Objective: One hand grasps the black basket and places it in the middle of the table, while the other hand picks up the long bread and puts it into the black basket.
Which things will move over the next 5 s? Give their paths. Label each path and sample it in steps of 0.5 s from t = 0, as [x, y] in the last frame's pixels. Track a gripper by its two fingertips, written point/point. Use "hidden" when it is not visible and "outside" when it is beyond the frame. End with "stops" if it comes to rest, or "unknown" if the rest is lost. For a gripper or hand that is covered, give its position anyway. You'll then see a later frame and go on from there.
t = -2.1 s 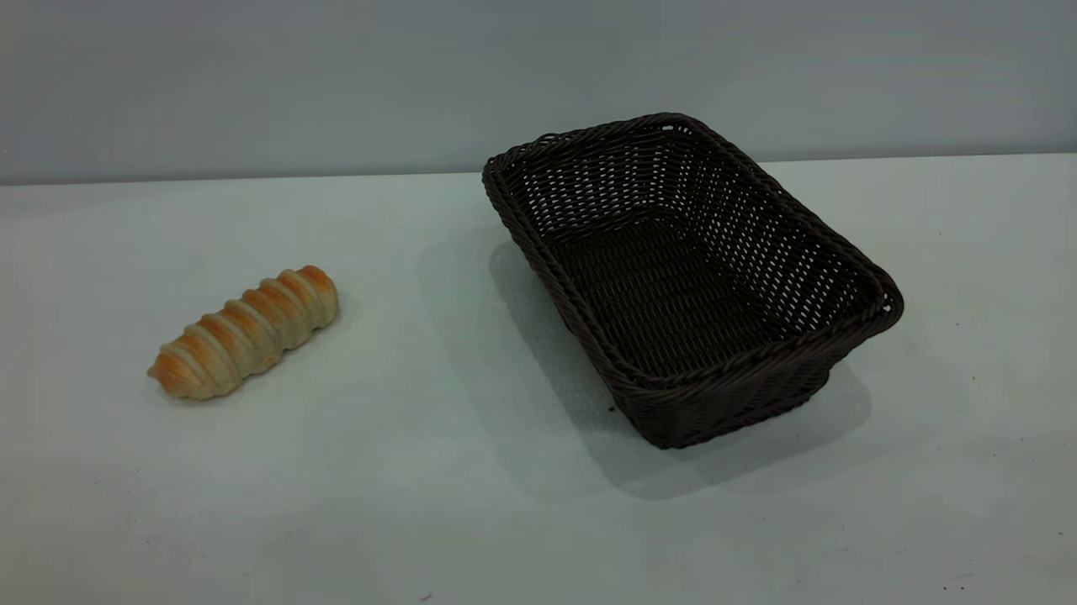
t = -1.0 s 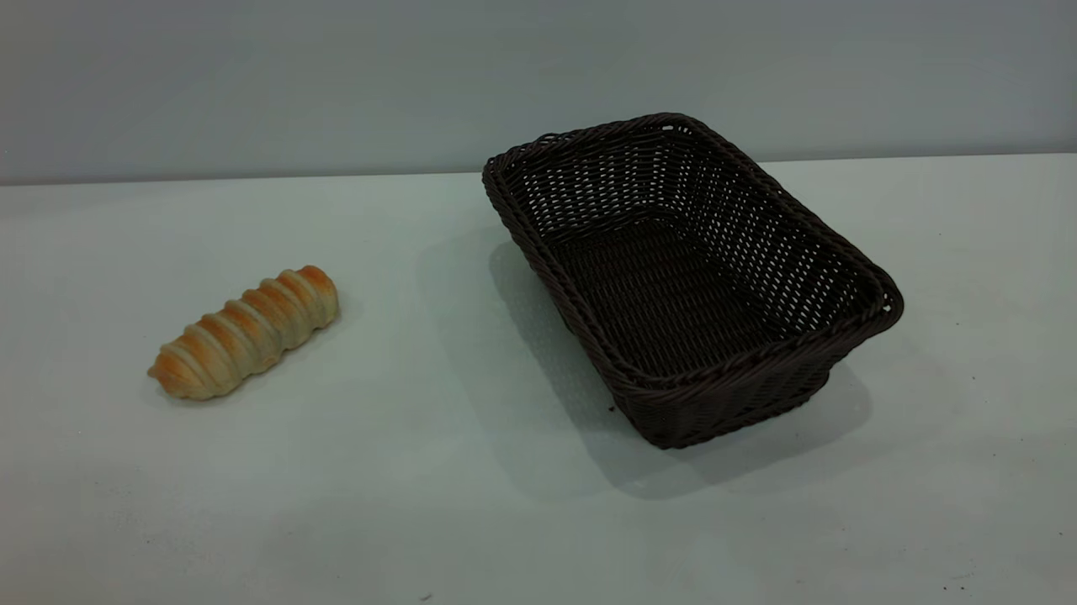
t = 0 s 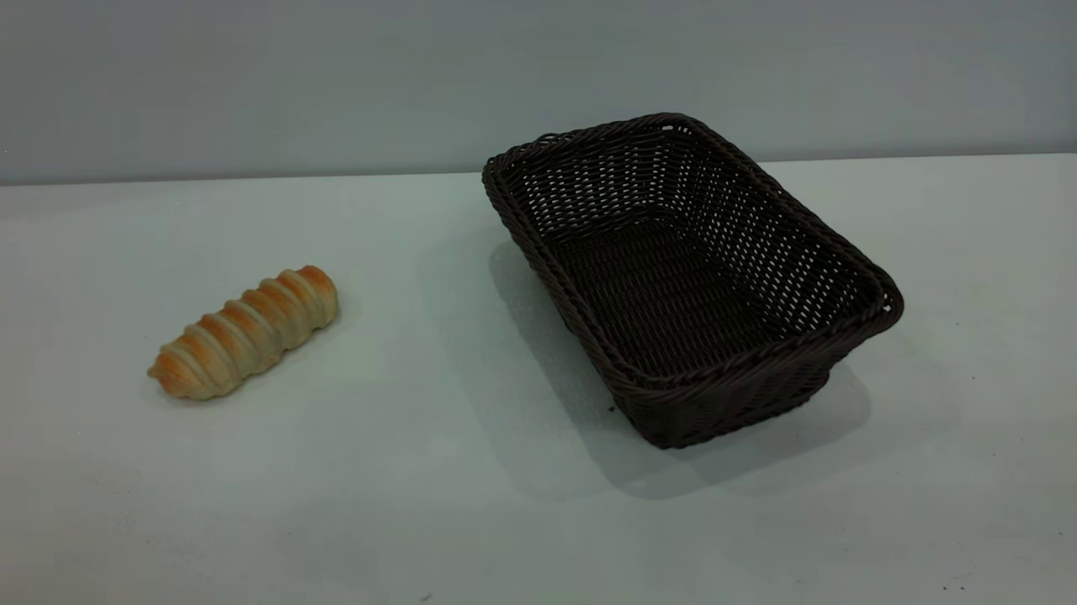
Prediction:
black wicker basket: [687, 277] [687, 277] [687, 277] [687, 277] [687, 277] [686, 278] [683, 279] [680, 280] [627, 269] [491, 247] [538, 339]
robot's right gripper: outside outside [1018, 303]/[1073, 304] [779, 394]/[855, 391] [738, 368]/[821, 405] [759, 296]/[829, 349] [760, 339]/[826, 396] [786, 352]/[830, 412] [807, 358]/[816, 368] [691, 246]/[701, 253] [723, 279]/[734, 281]

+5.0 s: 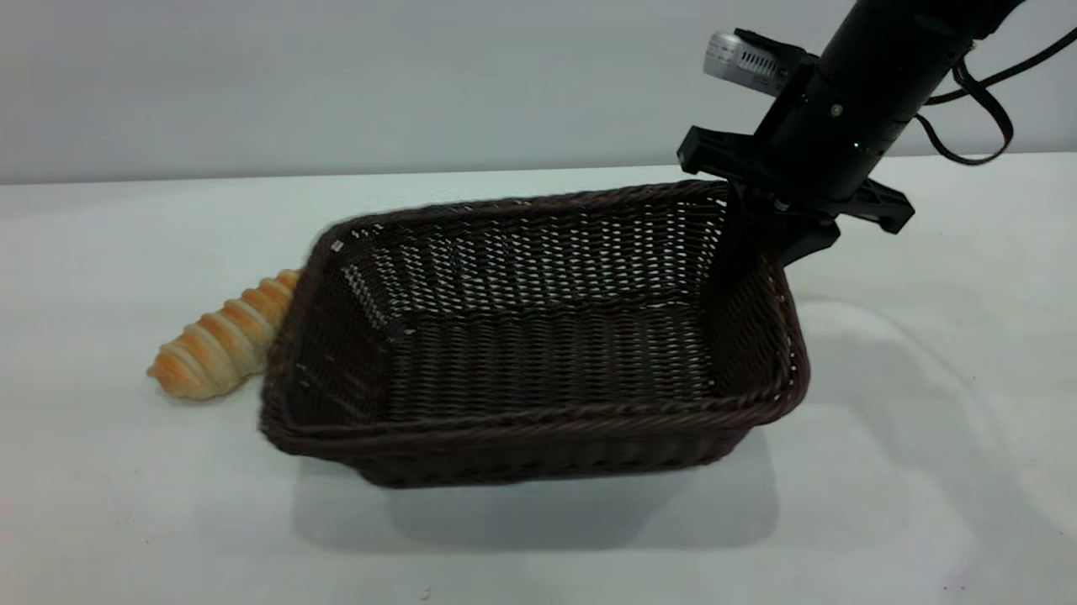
long ridged bread: [246, 333] [246, 333] [246, 333] [246, 333] [246, 333] [246, 333] [246, 334] [247, 329] [288, 109] [454, 188] [475, 355]
robot's left gripper: outside outside outside outside outside [46, 233]/[107, 248] [167, 330]/[213, 349] [191, 365]/[200, 368] [246, 159]/[253, 159] [394, 231]/[408, 230] [344, 168]/[389, 164]
robot's right gripper: [721, 279]/[731, 281] [720, 301]/[736, 305] [778, 220]/[848, 244] [902, 69]/[965, 80] outside outside stops

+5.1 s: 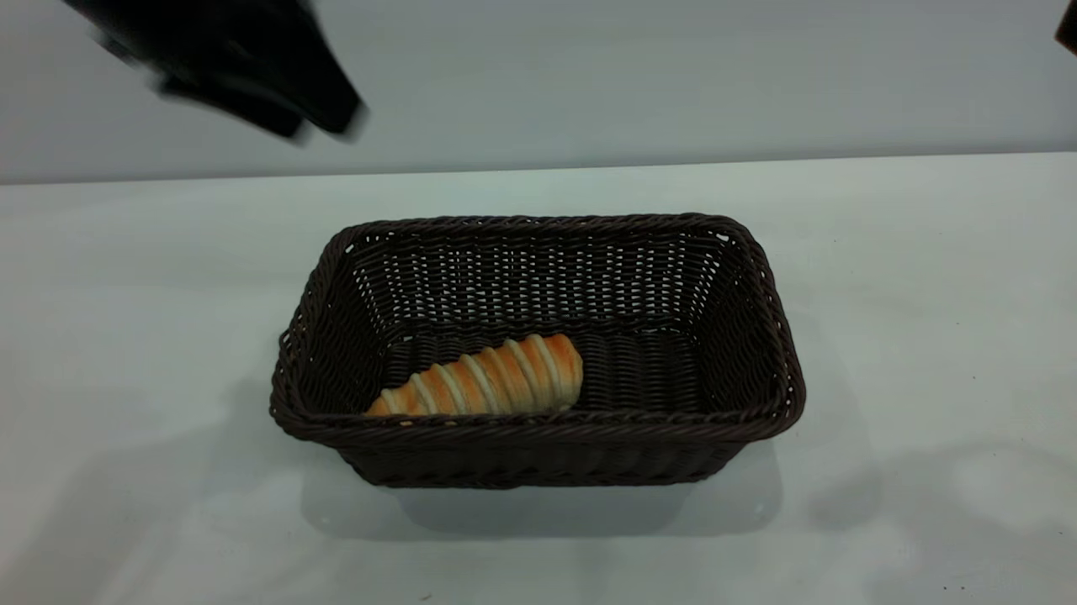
robot's left gripper: [306, 128]/[354, 123] outside outside outside outside outside outside outside outside outside outside

